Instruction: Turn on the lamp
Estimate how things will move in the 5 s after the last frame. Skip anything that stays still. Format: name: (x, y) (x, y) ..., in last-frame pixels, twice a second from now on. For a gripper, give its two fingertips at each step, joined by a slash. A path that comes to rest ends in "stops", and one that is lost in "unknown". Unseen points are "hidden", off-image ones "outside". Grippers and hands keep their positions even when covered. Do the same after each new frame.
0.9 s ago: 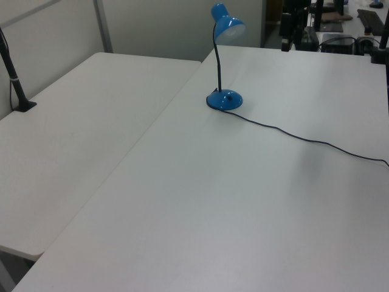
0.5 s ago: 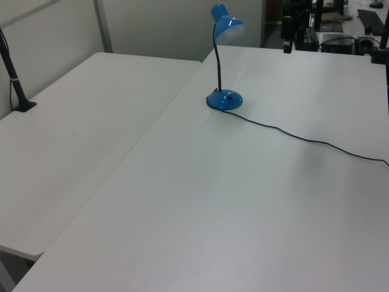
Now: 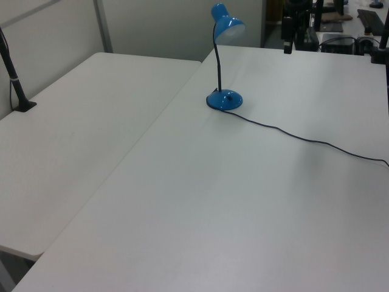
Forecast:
gripper: (299, 45)/(288, 54) (296, 51)/(290, 56) (279, 54)/(279, 54) (249, 71)/(249, 71) (235, 92)/(235, 92) (231, 94)/(231, 94) (231, 88)/(231, 88) (228, 97)/(228, 97) (227, 96)/(227, 96) (223, 95)/(223, 95) (223, 93)/(223, 93)

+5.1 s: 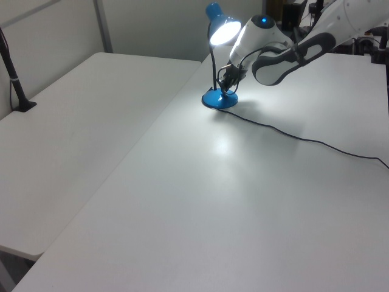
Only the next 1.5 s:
gripper: (223, 92)/(223, 92) (235, 84)/(235, 84) (256, 80)/(256, 80) (287, 71)/(287, 72)

